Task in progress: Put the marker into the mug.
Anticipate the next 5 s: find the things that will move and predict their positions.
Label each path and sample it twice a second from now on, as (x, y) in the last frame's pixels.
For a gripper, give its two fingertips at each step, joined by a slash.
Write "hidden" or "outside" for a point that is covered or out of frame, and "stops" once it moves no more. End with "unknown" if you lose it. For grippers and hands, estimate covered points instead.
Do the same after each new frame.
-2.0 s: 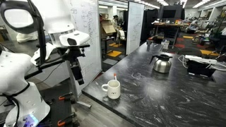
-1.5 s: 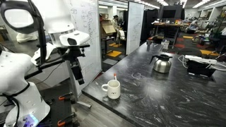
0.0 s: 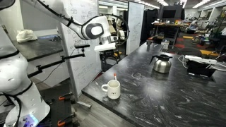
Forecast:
gripper: (117, 63)/(107, 64) (117, 66)/(107, 68) (118, 68)/(108, 70) (120, 70)/(111, 73) (119, 72)/(111, 74) (120, 73)/(113, 74) (119, 73)/(116, 74) (118, 74)/(117, 74) (120, 74)/(116, 75) (124, 74)/(116, 76) (122, 75)/(115, 76)

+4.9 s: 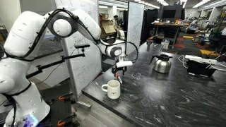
white marker with orange cap: (119, 79) (119, 78) (121, 75) (121, 72) (120, 70) (119, 71) (116, 77) (113, 78) (111, 80) (112, 87) (113, 91)
gripper: (123, 75)/(116, 76) (120, 76)/(116, 77) (119, 73)/(118, 73) (119, 68)/(117, 69) (118, 64)/(116, 65) (117, 64)/(115, 64) (115, 71)/(112, 71) (112, 72)/(109, 72) (111, 73)/(109, 73) (114, 73)/(110, 73) (119, 71)/(109, 72)

